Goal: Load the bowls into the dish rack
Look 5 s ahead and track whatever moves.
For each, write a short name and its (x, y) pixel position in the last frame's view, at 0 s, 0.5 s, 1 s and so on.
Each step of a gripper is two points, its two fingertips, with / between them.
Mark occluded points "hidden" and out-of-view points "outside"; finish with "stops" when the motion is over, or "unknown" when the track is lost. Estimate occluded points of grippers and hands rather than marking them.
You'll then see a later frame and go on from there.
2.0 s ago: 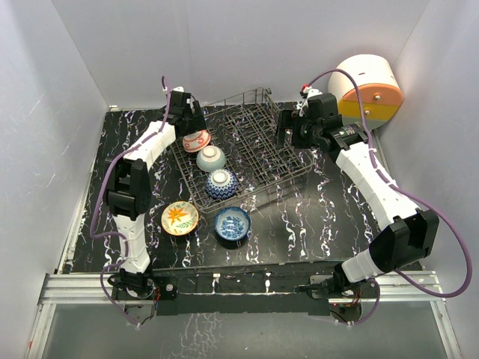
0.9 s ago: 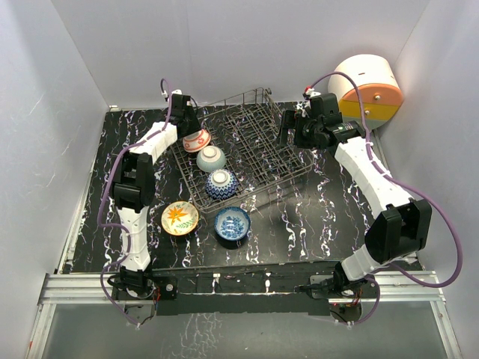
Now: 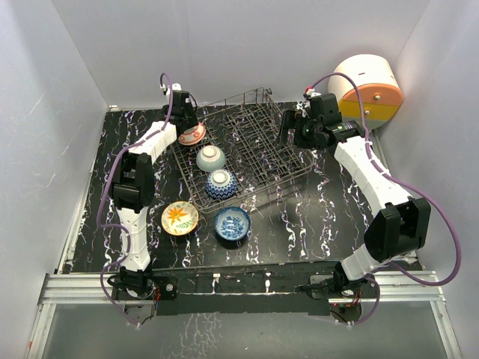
robot's left gripper: (184, 123)/(193, 120) (183, 121)/(193, 119) (184, 129)/(194, 127) (183, 128)/(204, 123) (203, 129)/(228, 130) (202, 200)/(224, 205) (191, 232)/(209, 234) (190, 222)/(208, 225) (192, 217)/(206, 220) (197, 224)/(201, 225) (192, 220)/(193, 220)
robot's right gripper: (277, 142)/(301, 144) (278, 142)/(301, 144) (278, 146)/(302, 149) (278, 147)/(302, 150) (277, 147)/(300, 150) (273, 150)/(295, 154) (272, 156)/(294, 161) stops

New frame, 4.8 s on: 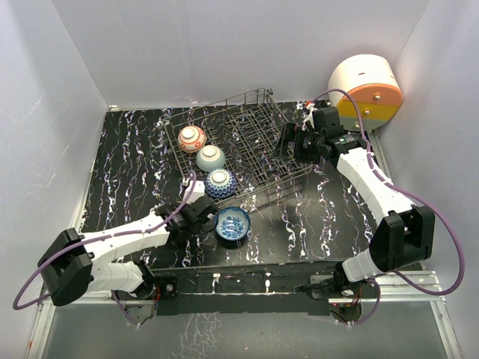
cream bowl with orange flower: hidden hidden hidden (251, 108) (254, 114) (258, 119) (251, 124) (241, 128) stops
robot's left gripper: (193, 221)/(194, 221) (204, 157)/(204, 157) (235, 109)/(236, 109) (261, 99)/(262, 99) (263, 99)/(263, 99) (260, 109)/(260, 108) (242, 118)/(244, 113) (231, 129)/(238, 116) (216, 138)/(231, 123) (212, 127)/(233, 117) (236, 196)/(257, 209)
robot's right gripper: (273, 155)/(295, 159) (274, 151)/(297, 155) (282, 131)/(305, 135) (297, 125)/(319, 132) (303, 124)/(325, 132) (302, 126)/(323, 134) (300, 129)/(321, 137) (300, 133)/(321, 141) (299, 136)/(320, 145) (299, 139)/(320, 147) (300, 147)/(320, 155)

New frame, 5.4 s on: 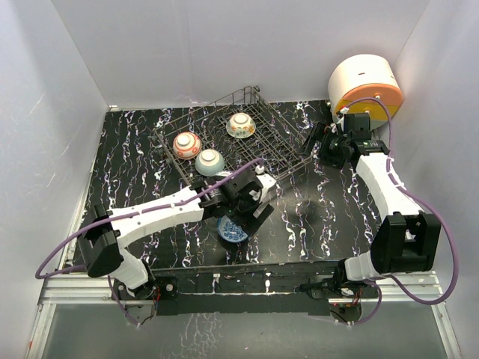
blue and white floral bowl: (234, 226) (234, 226) (234, 226) hidden hidden (259, 125) (280, 135) (278, 140) (267, 143) (258, 143) (256, 147)
robot's left gripper: (240, 212)/(257, 229) (244, 226)/(257, 239) (246, 237)/(251, 243) (257, 232)/(257, 232) (275, 142)/(275, 142) (276, 117)/(276, 117) (283, 125)/(283, 124) (278, 128)/(278, 128) (263, 134)/(264, 131) (250, 143)/(255, 137) (242, 150)/(255, 137)

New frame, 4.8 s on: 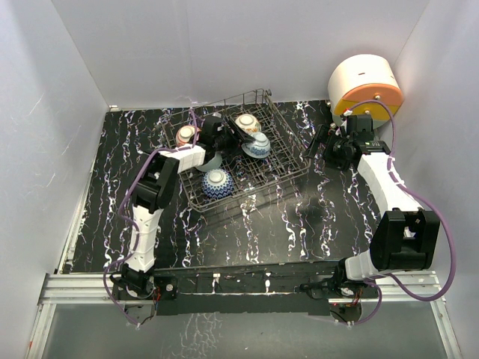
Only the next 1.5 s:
robot's left gripper: (247, 148)/(254, 139) (239, 147)/(254, 134) (225, 136)/(245, 126) (176, 134)/(204, 131)
robot's right gripper: (304, 155)/(325, 164) (304, 154)/(325, 163) (300, 148)/(321, 156) (257, 141)/(280, 142)

